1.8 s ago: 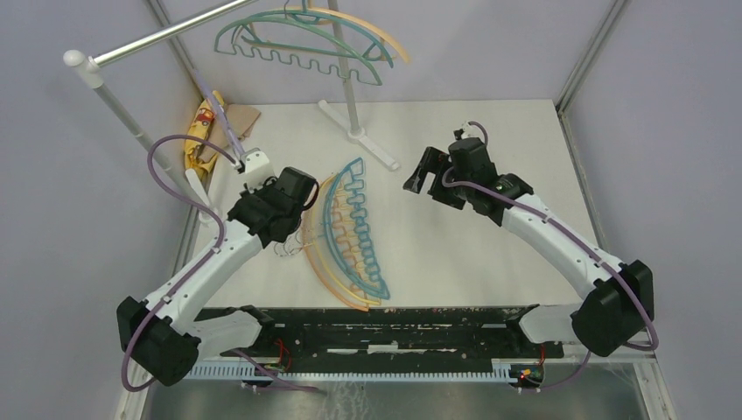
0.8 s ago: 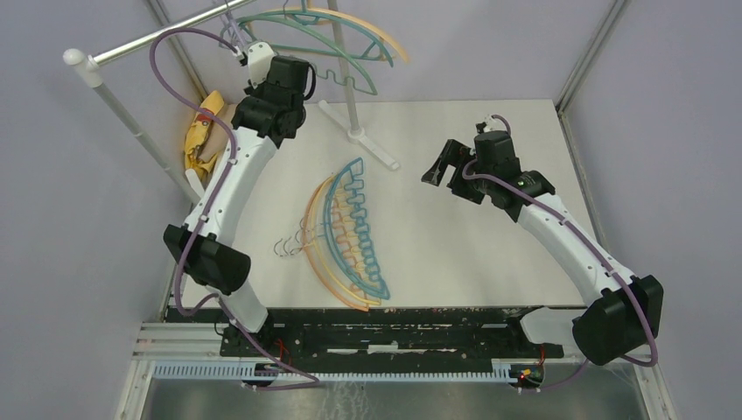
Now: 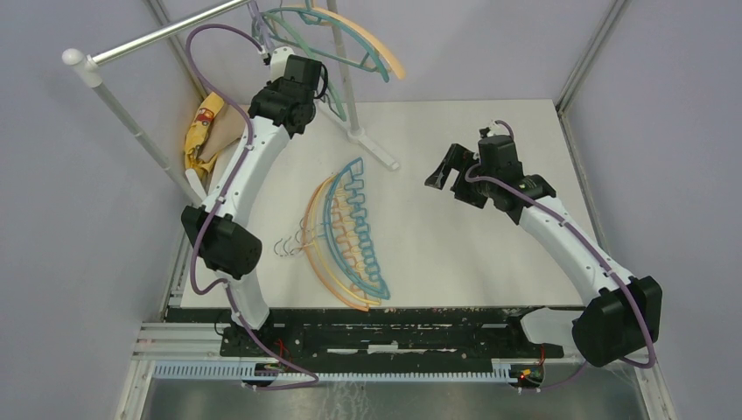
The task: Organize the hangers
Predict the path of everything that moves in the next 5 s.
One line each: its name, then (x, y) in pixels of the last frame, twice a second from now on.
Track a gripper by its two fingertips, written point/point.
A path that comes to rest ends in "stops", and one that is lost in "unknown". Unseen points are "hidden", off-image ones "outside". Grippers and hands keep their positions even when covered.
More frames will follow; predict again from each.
purple hanger: (260, 30) (269, 49) (284, 74) (275, 67) (282, 74) (278, 72) stops
green hanger: (307, 58) (304, 58) (300, 64) (296, 64) (300, 65) (298, 64) (299, 64) (297, 64) stops
teal hanger: (332, 41) (329, 49) (316, 53) (306, 53) (311, 54) (310, 53) (317, 53) stops
light orange hanger: (354, 38) (341, 49) (326, 56) (312, 56) (320, 56) (318, 56) (327, 55) stops
blue hanger: (352, 229) (352, 229) (352, 229) (352, 229) (354, 227) (367, 208) (346, 187) (330, 181) (330, 183) (312, 171) (269, 145)
left gripper: (276, 86)/(281, 84) (308, 118)/(319, 160) (332, 178)/(337, 220) (304, 180)/(317, 220) (300, 181)/(314, 222) (307, 191)/(322, 232) (323, 200)/(344, 229) (331, 211)/(350, 237) (330, 223)/(344, 240) (314, 220)/(322, 227) (286, 204)/(292, 205)
right gripper: (427, 183)/(454, 196) (423, 189)/(452, 201) (374, 219)/(397, 219) (335, 236)/(348, 234) (331, 241)/(338, 239) (352, 199)/(356, 202) (330, 177)/(335, 181) (317, 176)/(321, 180) (314, 179)/(318, 182) (332, 186)/(341, 191) (362, 197)/(383, 206)

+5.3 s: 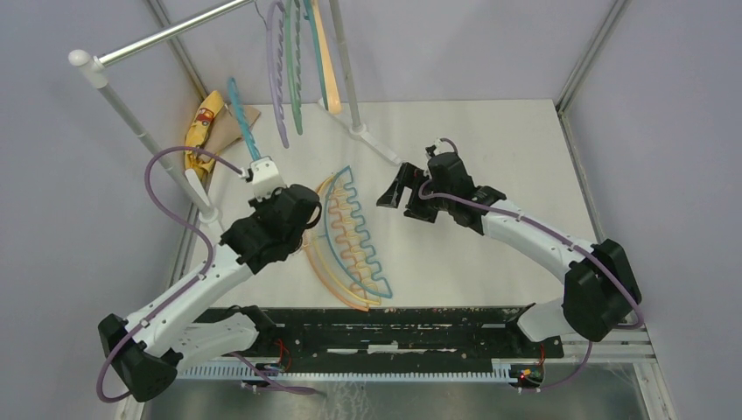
blue hanger: (246, 130) (230, 76) (233, 62) (244, 55) (256, 59) (264, 71) (269, 77) stops
blue hanger: (352, 233) (352, 233) (352, 233) (352, 233) (352, 233) (352, 233) (352, 233) (352, 233) (356, 231) (365, 216) (338, 199)
left gripper: (271, 195)/(276, 193) (255, 153)/(260, 151) (251, 135)/(257, 133) (254, 122)/(260, 121) (266, 111)/(275, 130) (283, 129)/(298, 166) (287, 166)/(307, 193) (284, 176)/(305, 202) (282, 181)/(307, 206) (286, 190)/(317, 212) (293, 195)/(322, 216)
right gripper: (378, 203)/(406, 215) (392, 203)/(420, 215) (394, 203)/(422, 214) (398, 202)/(424, 214) (398, 204)/(425, 215) (378, 213)/(403, 218) (343, 225)/(364, 224) (323, 229)/(337, 229) (322, 228)/(332, 227) (337, 201)/(342, 203) (318, 175)/(322, 178)

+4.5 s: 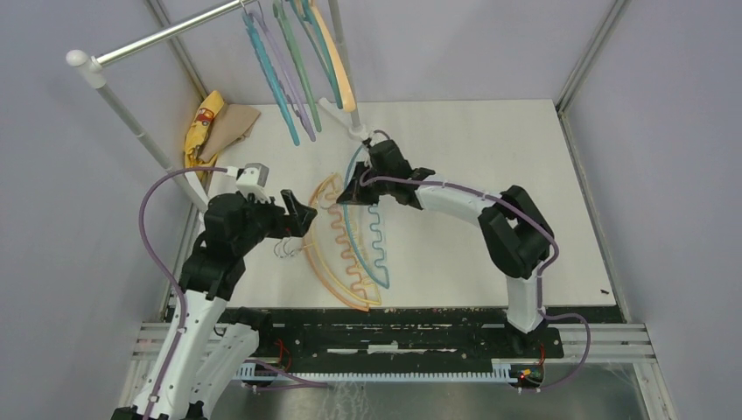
teal hanger: (318, 53) (320, 52) (323, 51) (326, 50) (328, 49) stops
light orange hanger: (332, 53) (334, 52) (339, 51) (342, 50) stops
blue hanger: (272, 78) (271, 76) (273, 74) (274, 74) (274, 74) (269, 76) (272, 73) (273, 73) (281, 72) (290, 71) (292, 64)
blue hanger: (365, 216) (338, 199) (316, 187) (301, 195) (281, 199) (224, 141) (191, 77) (206, 61) (248, 71) (266, 77) (253, 87)
left gripper: (286, 190)/(317, 212) (293, 195)/(322, 216) (296, 202)/(323, 221) (290, 219)/(306, 230) (279, 233)/(286, 236) (238, 185)/(243, 184) (213, 130)/(218, 128) (226, 114)/(231, 112) (263, 108)/(270, 119) (295, 95)/(305, 139) (286, 141)/(304, 170)
right gripper: (337, 201)/(342, 203) (318, 175)/(322, 178) (308, 156)/(312, 161) (323, 154)/(330, 169) (339, 155)/(350, 177) (367, 176)/(384, 194) (384, 185)/(402, 203) (388, 183)/(405, 201) (393, 184)/(409, 201) (392, 193)/(411, 207) (342, 227)/(364, 226)

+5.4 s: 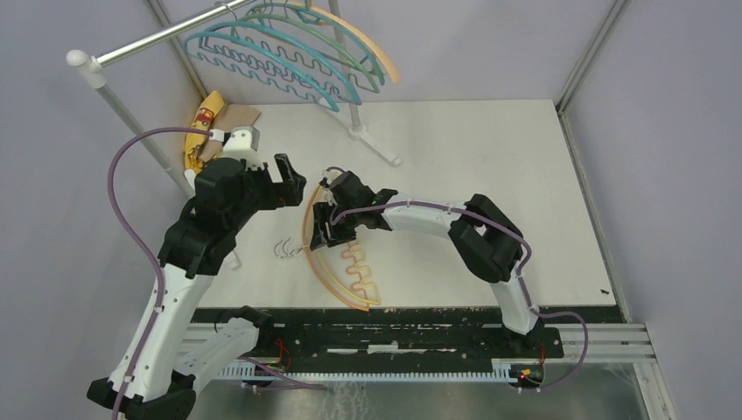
blue hanger: (262, 70) (252, 70) (257, 74) (257, 78) (258, 74) (255, 69) (251, 71) (246, 72) (247, 78) (251, 87) (254, 85)
yellow hanger: (340, 240) (340, 240) (337, 241) (341, 196) (324, 180) (338, 177) (334, 176) (330, 174) (325, 174) (320, 176) (308, 189)
left gripper: (281, 154)/(305, 181) (278, 166)/(303, 191) (277, 172)/(306, 195) (286, 188)/(319, 212) (297, 195)/(324, 222) (294, 194)/(321, 218) (299, 203)/(319, 221) (304, 212)/(317, 225) (302, 217)/(312, 227) (293, 223)/(303, 231) (281, 237)/(291, 245)
right gripper: (312, 247)/(329, 245) (301, 242)/(315, 241) (308, 241)/(314, 241) (325, 176)/(329, 179) (322, 156)/(325, 160) (336, 154)/(339, 158) (334, 150)/(336, 156) (332, 146)/(334, 155) (340, 157)/(342, 169) (352, 173)/(355, 187) (355, 179)/(357, 194)

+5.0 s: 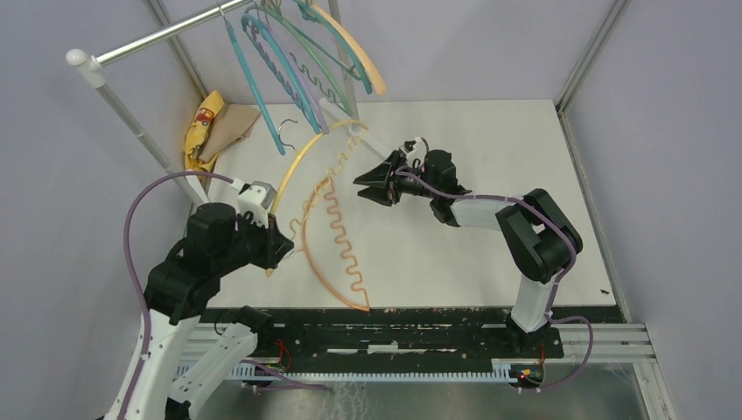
purple hanger: (290, 67) (283, 70) (274, 72) (281, 72) (282, 72) (285, 71) (287, 69) (288, 67) (290, 67) (291, 66) (297, 64)
green hanger: (310, 59) (300, 62) (295, 64) (292, 64) (293, 64) (298, 63) (301, 61) (302, 61) stops
light orange hanger: (348, 46) (347, 47) (342, 49) (334, 52) (341, 50) stops
blue hanger: (281, 70) (274, 72) (265, 72) (271, 72) (277, 72) (279, 71) (281, 70) (283, 68) stops
blue hanger: (255, 85) (246, 87) (241, 86) (242, 86) (245, 86) (245, 86) (247, 85) (249, 84) (250, 84) (256, 79) (271, 70)
yellow hanger: (310, 188) (290, 197) (267, 204) (248, 212) (222, 203) (212, 162) (221, 112) (226, 92) (225, 90) (235, 84) (258, 77)
left gripper: (282, 237)/(292, 245) (267, 245)/(277, 253) (251, 253)/(260, 261) (240, 261)/(249, 269) (227, 263)/(236, 272) (227, 230)/(237, 238) (242, 178)/(253, 183) (248, 156)/(260, 160) (246, 145)/(257, 149) (253, 130)/(265, 135) (271, 109)/(284, 125)
right gripper: (355, 179)/(357, 194) (357, 188)/(361, 202) (357, 189)/(361, 202) (357, 189)/(360, 202) (357, 190)/(360, 203) (357, 190)/(359, 204) (357, 187)/(360, 200) (360, 185)/(363, 198) (361, 190)/(365, 202) stops

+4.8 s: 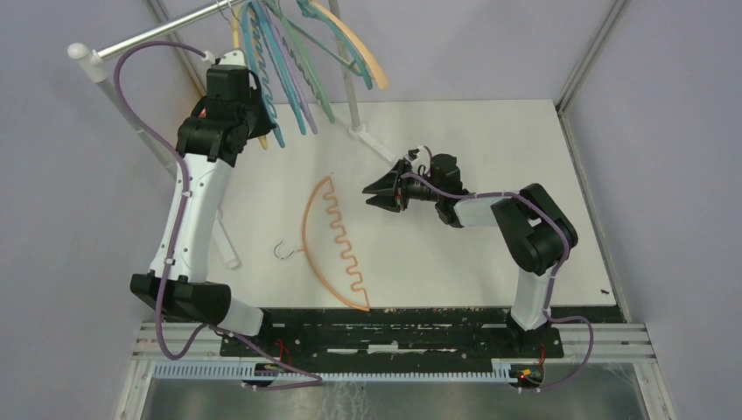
purple hanger: (292, 65) (305, 62) (309, 60) (312, 56) (308, 54) stops
green hanger: (303, 59) (313, 58) (316, 58) (323, 51) (316, 50) stops
teal hanger: (336, 44) (328, 50) (322, 53) (337, 40) (333, 38) stops
light orange hanger: (350, 43) (338, 51) (332, 55) (352, 39) (349, 35) stops
blue hanger: (279, 65) (296, 64) (300, 63) (298, 59) stops
blue hanger: (262, 72) (286, 68) (292, 66) (291, 61) stops
yellow hanger: (249, 79) (271, 74) (277, 72) (282, 64) stops
orange hanger: (330, 245) (330, 245) (330, 245) (330, 245) (330, 245) (330, 245) (330, 245) (333, 243) (353, 233) (336, 216) (325, 199)
left gripper: (261, 121)/(274, 126) (285, 92)/(300, 122) (291, 98)/(314, 136) (285, 143)/(310, 177) (280, 165)/(302, 198) (272, 171)/(296, 202) (265, 178)/(290, 207) (262, 182)/(288, 211) (260, 191)/(292, 216) (278, 201)/(309, 227) (284, 200)/(316, 226)
right gripper: (363, 190)/(366, 202) (364, 191)/(368, 204) (368, 200)/(376, 213) (353, 219)/(370, 217) (339, 235)/(357, 229) (312, 243)/(329, 236) (297, 246)/(309, 241) (301, 242)/(308, 242) (323, 227)/(328, 229) (316, 190)/(320, 194) (309, 164)/(312, 168)

